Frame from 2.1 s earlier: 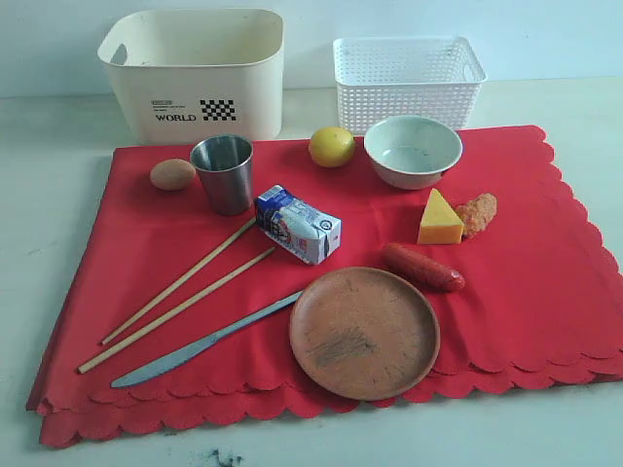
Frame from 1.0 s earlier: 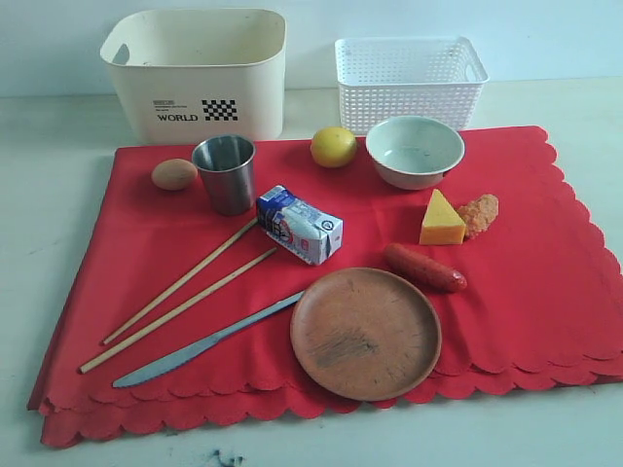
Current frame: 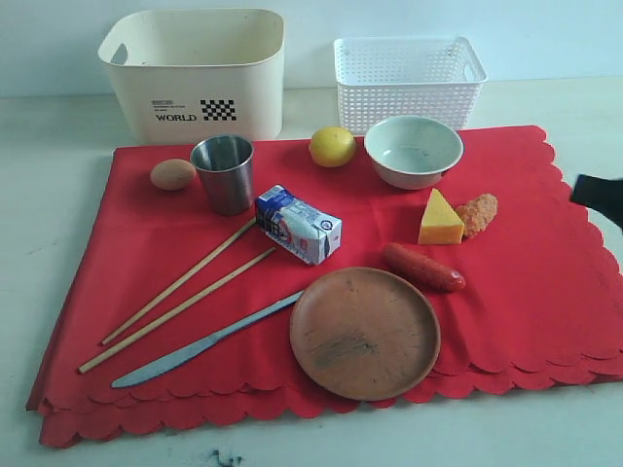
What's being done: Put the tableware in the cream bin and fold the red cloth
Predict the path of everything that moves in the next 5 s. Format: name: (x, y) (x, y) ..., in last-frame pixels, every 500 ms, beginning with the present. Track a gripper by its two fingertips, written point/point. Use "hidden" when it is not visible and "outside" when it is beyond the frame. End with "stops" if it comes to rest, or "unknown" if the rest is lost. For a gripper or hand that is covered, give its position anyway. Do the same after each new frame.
yellow cheese wedge: (440, 221) (440, 221) (440, 221) (440, 221) (440, 221) (450, 186) (457, 44) (415, 32) (393, 69) (388, 93) (388, 93)
robot's right gripper: (608, 194)/(608, 194) (487, 138)/(489, 138) (436, 139)/(477, 138) (412, 207)/(461, 196) (406, 222)/(453, 211) (415, 210)/(445, 203) (427, 18)/(464, 11) (388, 3)/outside (369, 40)/(402, 35) (358, 41)/(404, 34) outside

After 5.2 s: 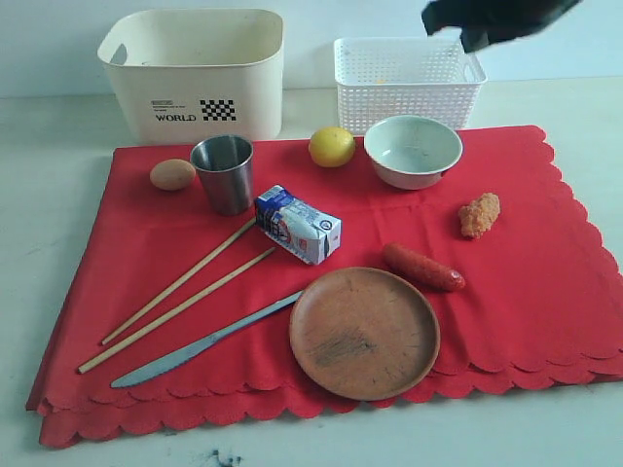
fried chicken nugget: (479, 215) (479, 215) (480, 216) (481, 216) (486, 173) (473, 65) (425, 41) hidden hidden hidden hidden
robot's right gripper: (468, 53)/(469, 53) (488, 196)/(502, 195) (446, 218)/(501, 219) (453, 214)/(499, 216) (461, 179)/(508, 180) (449, 36)/(497, 40) outside (396, 60)/(432, 66) (409, 44)/(461, 49) (497, 20)/(497, 20) (461, 110)/(462, 110)

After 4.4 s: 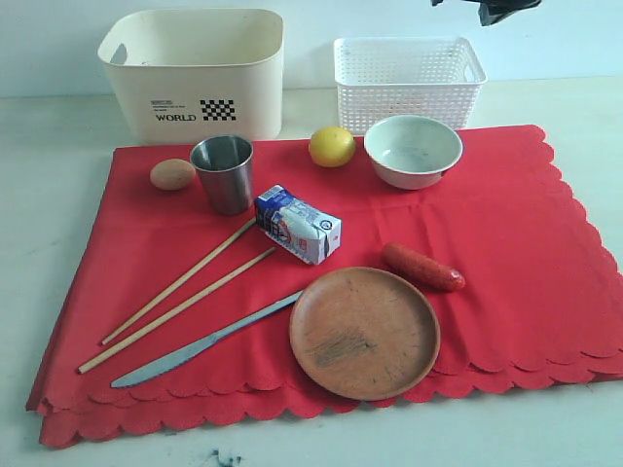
red sausage: (423, 268) (423, 268) (423, 268) (425, 268) (426, 246) (426, 134) (418, 25) (383, 30) (372, 63) (362, 91) (362, 91)
robot's right gripper: (486, 18)/(490, 17) (476, 81)/(476, 81) (402, 215)/(410, 212) (396, 261)/(426, 242) (404, 275)/(426, 258) (404, 114)/(433, 97) (400, 9)/outside (362, 17)/(388, 8) (364, 46)/(388, 43) (349, 51)/(397, 46) (346, 35)/(378, 29)

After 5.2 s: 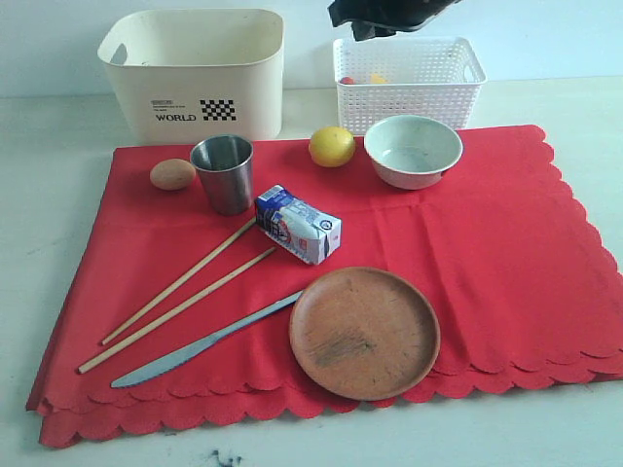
blue and white milk carton: (298, 225) (298, 225) (299, 224) (299, 224) (300, 224) (300, 208) (315, 170) (380, 66) (412, 43) (393, 30) (388, 50)
robot's right gripper: (357, 36)/(365, 34) (345, 86)/(345, 86) (291, 154)/(291, 154) (282, 198)/(299, 185) (273, 238)/(309, 205) (280, 233)/(304, 208) (286, 177)/(312, 149) (377, 44)/(410, 21) (395, 38)/(429, 24) (378, 22)/(410, 12) (374, 40)/(405, 31)

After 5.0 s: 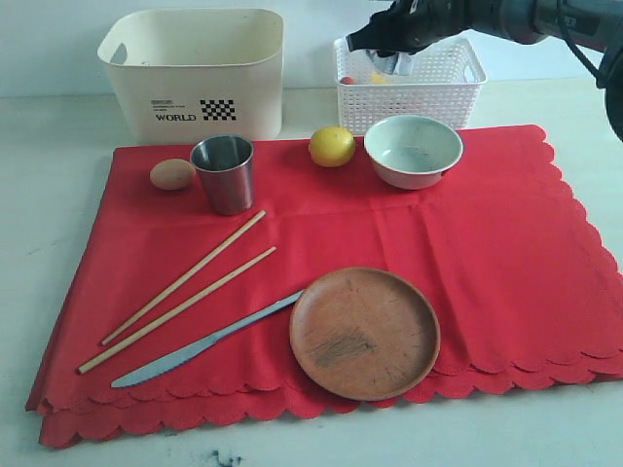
blue and white milk carton: (388, 50) (390, 61) (391, 72) (391, 74) (391, 74) (391, 74) hidden hidden hidden (391, 74) (391, 74)
yellow lemon: (332, 147) (332, 147) (332, 147) (332, 147) (332, 147) (332, 147) (332, 147) (332, 147) (332, 147) (333, 112) (340, 56)
robot's right gripper: (374, 40)/(405, 31) (366, 31)/(409, 24) (373, 19)/(428, 13) outside (332, 26)/(332, 26) (328, 116)/(353, 105) (316, 146)/(357, 122) (309, 153)/(348, 130) (312, 160)/(345, 139) (309, 133)/(345, 112) (310, 54)/(352, 33)

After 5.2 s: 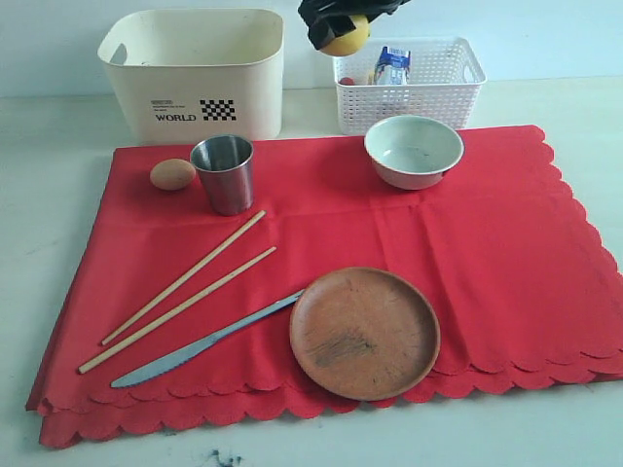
yellow lemon: (344, 34) (396, 12) (408, 1) (414, 29) (424, 54) hidden hidden (445, 97) stops
robot's right gripper: (317, 39)/(360, 18) (368, 14)/outside (382, 3)/outside (389, 32)/(435, 23) (404, 54)/(450, 49) (420, 52)/(478, 44) outside outside outside outside outside

